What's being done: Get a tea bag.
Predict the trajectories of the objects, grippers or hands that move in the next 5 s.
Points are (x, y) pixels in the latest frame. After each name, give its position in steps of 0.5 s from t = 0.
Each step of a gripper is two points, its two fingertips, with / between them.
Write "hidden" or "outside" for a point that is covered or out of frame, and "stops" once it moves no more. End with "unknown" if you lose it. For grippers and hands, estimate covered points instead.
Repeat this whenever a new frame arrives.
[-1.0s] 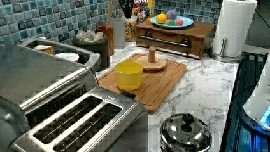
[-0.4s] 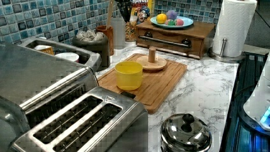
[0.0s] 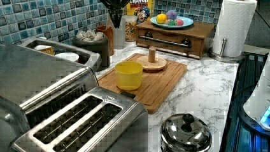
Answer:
grey-white tea bag: (88, 35) (88, 35) (88, 35) (88, 35) (88, 35) (88, 35) (88, 35) (88, 35) (88, 36) (89, 30) (91, 11)
black robot gripper: (115, 28)/(117, 28) (106, 31)/(115, 31) (94, 26)/(116, 27) (89, 25)/(111, 26) (85, 24)/(106, 24) (83, 26)/(101, 26) (84, 28)/(96, 28) (85, 31)/(91, 31) (87, 33)/(89, 33) (88, 26)/(90, 26) (90, 7)/(92, 7)

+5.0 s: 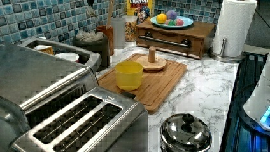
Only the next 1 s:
grey-white tea bag: (91, 11) (102, 11) (114, 15)
black robot gripper: (90, 7)/(92, 7) (101, 6)/(103, 6) (113, 9)/(115, 9)

